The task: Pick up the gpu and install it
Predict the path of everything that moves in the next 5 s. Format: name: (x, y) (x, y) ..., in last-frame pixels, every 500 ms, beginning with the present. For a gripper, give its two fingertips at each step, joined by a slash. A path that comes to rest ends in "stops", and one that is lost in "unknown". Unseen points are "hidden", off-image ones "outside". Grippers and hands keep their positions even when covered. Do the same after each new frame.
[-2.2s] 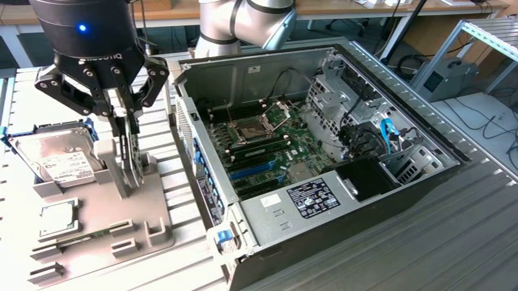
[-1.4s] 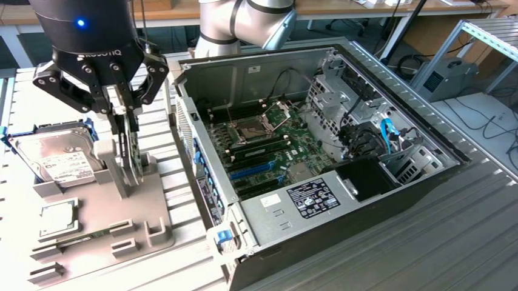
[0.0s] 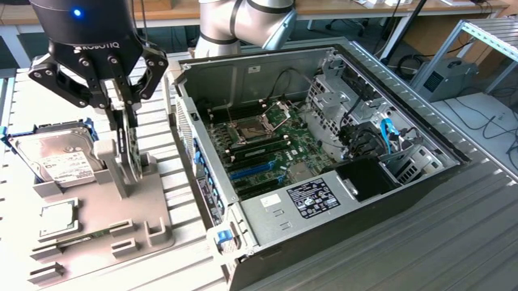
graphics card: (127, 137) (126, 135) (125, 133) (125, 131) (124, 129) (123, 127) (122, 125) (121, 123) stops
gripper: (132, 124)/(119, 126) (132, 123)/(118, 125) (132, 121)/(118, 123) (131, 119)/(117, 122) (131, 117)/(117, 120) (130, 115)/(116, 117) (129, 113)/(115, 115) (128, 110)/(114, 112) stops

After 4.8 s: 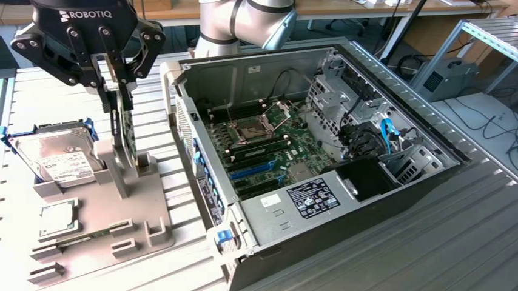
graphics card: (121, 119) (123, 118) (127, 117) (132, 115) (136, 114) (140, 113) (143, 112) (147, 111) (151, 111) (155, 110) (159, 109)
gripper: (128, 107)/(113, 109) (130, 107)/(115, 109) (134, 106)/(120, 108) (138, 105)/(124, 107) (142, 105)/(128, 107) (146, 104)/(132, 106) (149, 103)/(135, 105) (152, 103)/(138, 105) (155, 102)/(142, 104) (159, 102)/(146, 104) (163, 101)/(150, 103)

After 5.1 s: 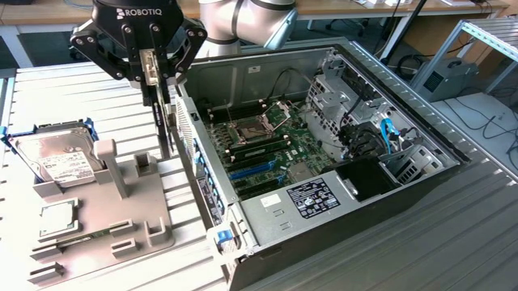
graphics card: (159, 109) (164, 108) (168, 107) (172, 107) (176, 106) (181, 105) (184, 105) (207, 103) (224, 101) (255, 100) (269, 100)
gripper: (164, 101)/(150, 103) (168, 100)/(155, 102) (172, 99)/(158, 101) (176, 99)/(163, 100) (179, 98)/(166, 100) (184, 97)/(171, 99) (188, 96)/(176, 98) (203, 94)/(191, 96) (225, 90)/(213, 92) (251, 91)/(241, 93) (272, 91)/(262, 92)

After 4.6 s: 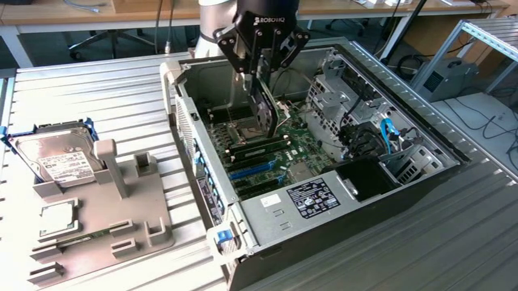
graphics card: (261, 100) (271, 100) (277, 101) (282, 101) (286, 101) (290, 102) (291, 102) (292, 103) stops
gripper: (259, 90)/(249, 92) (273, 91)/(263, 92) (279, 91)/(270, 93) (283, 92)/(274, 93) (289, 93)/(280, 94) (291, 95)/(282, 96) (293, 96)/(285, 97) (295, 96)/(287, 97) (298, 96)/(290, 98) stops

